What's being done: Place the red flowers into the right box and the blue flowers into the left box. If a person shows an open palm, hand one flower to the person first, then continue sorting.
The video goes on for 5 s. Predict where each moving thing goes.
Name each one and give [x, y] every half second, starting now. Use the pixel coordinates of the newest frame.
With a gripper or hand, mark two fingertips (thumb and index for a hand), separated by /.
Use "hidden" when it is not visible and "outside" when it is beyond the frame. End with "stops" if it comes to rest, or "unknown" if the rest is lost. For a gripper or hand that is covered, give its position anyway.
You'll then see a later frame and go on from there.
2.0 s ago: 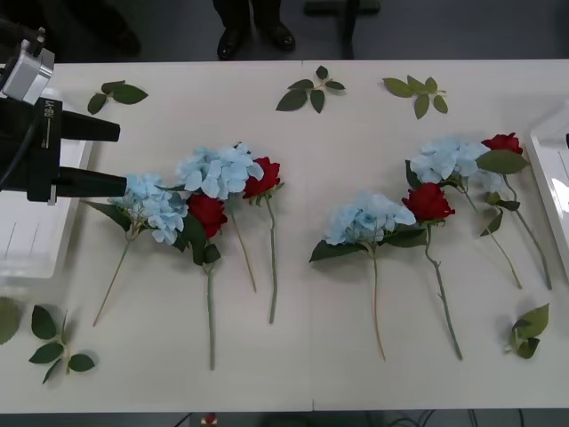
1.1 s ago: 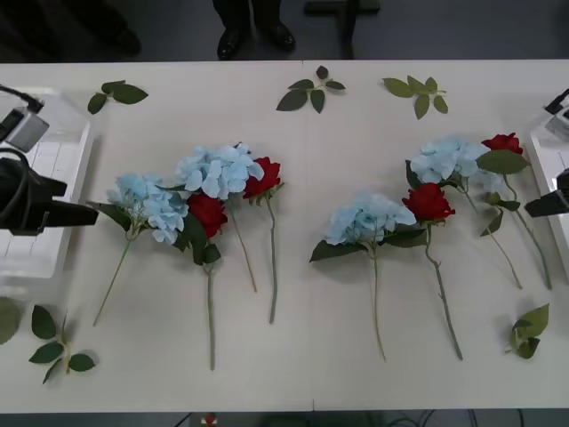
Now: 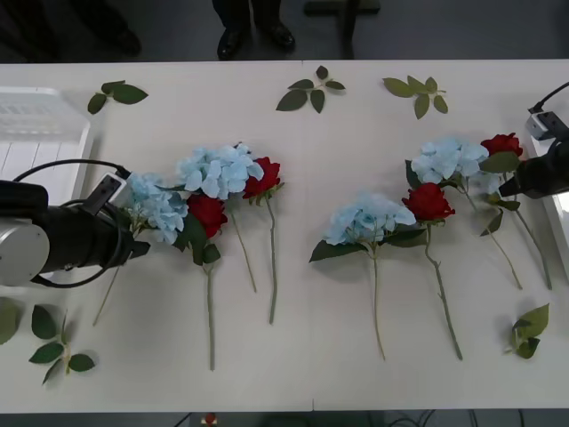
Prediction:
blue hydrangea: [135, 233] [135, 233] [132, 231] [39, 130] hidden hidden hidden hidden [3, 200] hidden [3, 200]
red rose with small leaves: [515, 199] [515, 199] [515, 199] [515, 199] [510, 201] [501, 202] hidden hidden hidden hidden hidden
left gripper: [124, 242]/[149, 247] [124, 240]/[152, 246] [131, 233]/[137, 236] outside outside outside outside outside [133, 119]/[149, 135] [187, 167]/[204, 175] [185, 187]/[204, 194]
right gripper: [517, 175]/[499, 191] [510, 189]/[491, 206] [504, 196]/[481, 210] [509, 202]/[485, 215] [507, 205]/[488, 213] [496, 198]/[489, 200] outside outside outside outside outside
hand on the left: outside outside outside outside outside outside outside outside [264, 3]/[276, 11] [265, 109]/[298, 133] [271, 127]/[304, 151]

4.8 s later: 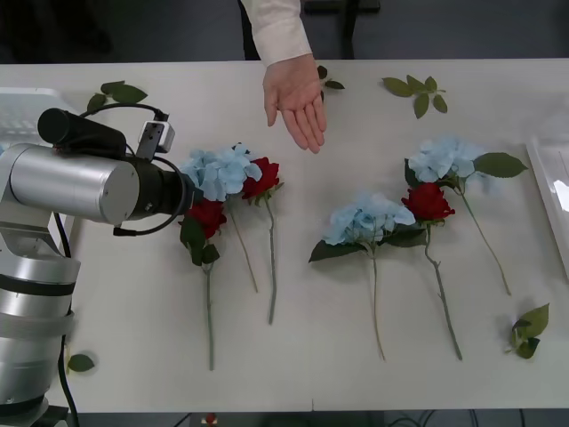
red rose with small leaves: hidden hidden hidden [407, 22] [397, 26] [367, 13] hidden hidden hidden hidden hidden
red rose with dark leaves: [205, 262] [205, 262] [205, 262] [205, 262] [205, 262] [205, 262] [205, 262] [205, 262] [205, 262] [206, 263] [188, 264]
left gripper: [185, 187]/[204, 194] [185, 187]/[204, 194] [185, 187]/[204, 194] [185, 187]/[204, 194] [185, 187]/[204, 194] [185, 187]/[204, 194] [186, 187]/[205, 194] [194, 210]/[215, 215] [198, 231]/[221, 235] [201, 237]/[228, 240] [187, 231]/[211, 232]
right gripper: outside outside outside [398, 0]/[393, 3] [399, 0]/[381, 7] [404, 20]/[394, 32] [482, 74]/[460, 105] [509, 169]/[485, 188] [493, 203]/[471, 218] [475, 217]/[453, 232] [467, 222]/[446, 235]
hand on the left: [270, 125]/[304, 149] [271, 131]/[305, 154] [328, 74]/[339, 111] [376, 38]/[373, 73] [382, 61]/[391, 66] [365, 41]/[372, 48] outside outside outside outside outside

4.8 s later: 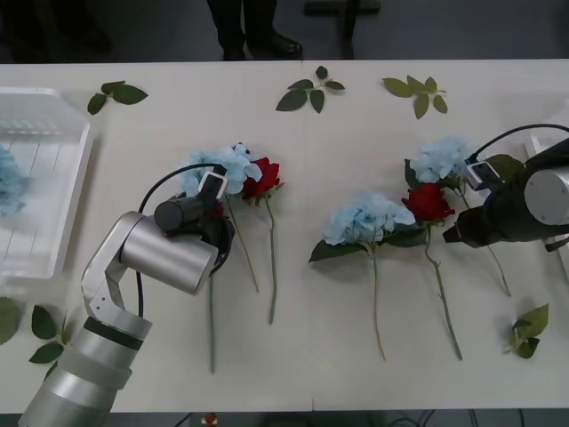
blue hydrangea with broad leaves: [463, 194] [461, 197] [459, 201] [458, 166] [457, 131] [431, 88] [392, 61] [380, 56] [381, 54] stops
red rose with dark leaves: [206, 265] [161, 262] [116, 258] [124, 261] [133, 264] stops
left gripper: [204, 230]/[233, 230] [160, 233]/[177, 234] [116, 237]/[122, 238] [123, 242]/[140, 245] [131, 247]/[158, 251] [158, 205]/[190, 215] [198, 156]/[231, 179] [276, 149]/[314, 181] [333, 161]/[377, 192] [358, 170]/[390, 191] [372, 173]/[381, 181]
right gripper: [469, 222]/[444, 237] [465, 222]/[449, 231] [461, 222]/[454, 226] [455, 197]/[451, 202] [450, 171]/[448, 178] [416, 132]/[415, 139] [372, 103]/[370, 111] [358, 95]/[357, 103] stops

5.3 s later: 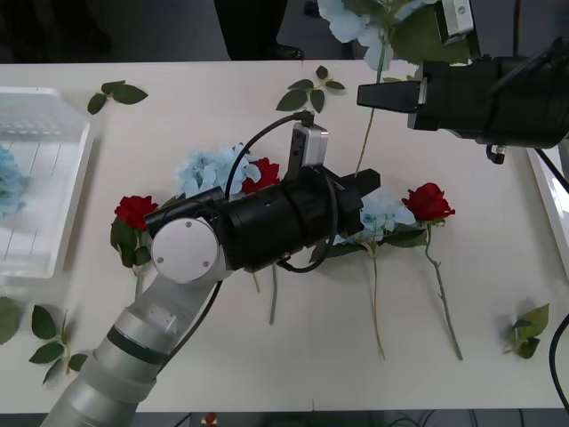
blue hydrangea with broad leaves: [383, 48] [234, 53] [85, 58] hidden hidden [11, 158] [18, 160] [22, 162] stops
red rose with bare stem: [434, 254] [434, 254] [434, 254] [434, 254] [434, 254] [434, 254] [434, 254] [437, 248] [450, 218] [471, 96] [425, 37]
left gripper: [373, 173]/[380, 181] [227, 164]/[231, 170] [80, 155]/[83, 160] outside outside outside outside outside outside outside outside
right gripper: [359, 90]/[357, 100] [394, 127]/[391, 136] [429, 165]/[424, 172] [445, 196]/[436, 205] [449, 222]/[434, 235] [445, 241]/[427, 252] [438, 252]/[415, 259] [434, 249]/[424, 252] [449, 212]/[441, 216] [464, 101]/[457, 104] [414, 8]/[407, 14]
hand on the right: outside outside outside outside outside [351, 78]/[326, 118] [348, 110]/[320, 148] [345, 135]/[314, 170] [343, 139]/[311, 173] [340, 137]/[323, 165] [346, 119]/[382, 123]

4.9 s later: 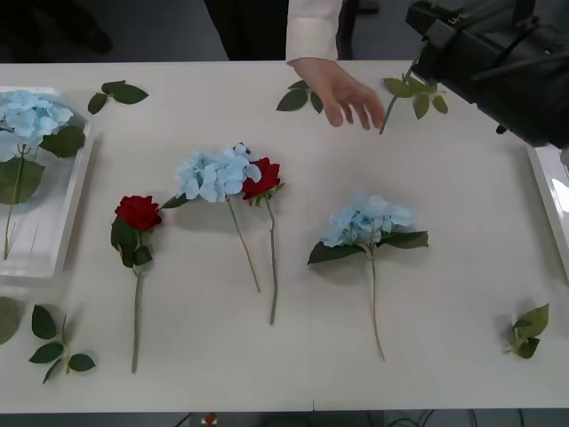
red rose with dark leaves: [137, 265] [137, 265] [137, 265] [137, 265] [137, 265] [137, 265] [137, 265] [137, 265] [131, 262] [137, 221] [185, 109]
red rose with bare stem: [427, 37] [420, 34] [416, 37] [372, 11] hidden hidden hidden hidden hidden hidden hidden
left gripper: outside outside outside outside [11, 187]/[37, 197] [77, 202]/[100, 207] [127, 227]/[153, 229] [131, 238]/[157, 239] [132, 235]/[147, 237] [142, 197]/[148, 199] [190, 90]/[196, 95]
right gripper: [415, 10]/[408, 17] [410, 0]/[404, 4] [414, 0]/[389, 6] [387, 4]/[374, 19] [416, 112]/[410, 122] [428, 203]/[420, 210] [413, 258]/[400, 266] [389, 273]/[371, 280] [378, 278]/[356, 282] [378, 286]/[355, 288] [374, 283]/[352, 285]
hand on the right: [337, 125]/[380, 126] [383, 98]/[388, 112] [380, 101]/[385, 117] [346, 59]/[352, 71] outside outside outside outside outside outside outside

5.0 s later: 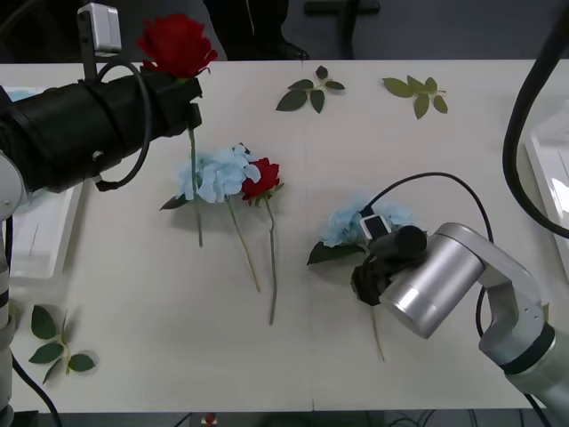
red rose with dark leaves: [185, 109] [238, 106] [292, 103] [345, 100] [345, 100] [345, 101] [372, 94] hidden hidden hidden hidden
left gripper: [190, 90]/[196, 95] [243, 79]/[249, 85] [296, 69]/[302, 75] [349, 59]/[356, 65] [349, 59]/[356, 65] [345, 53]/[357, 64] [276, 66]/[324, 74] [234, 106]/[286, 113] [210, 163]/[243, 171] [204, 212]/[226, 217] [216, 217]/[238, 220]
right gripper: [374, 283]/[352, 285] [387, 254]/[363, 265] [399, 224]/[373, 245] [412, 195]/[384, 225] [380, 201]/[364, 220] [356, 208]/[354, 216] [380, 202]/[379, 210] outside outside outside outside

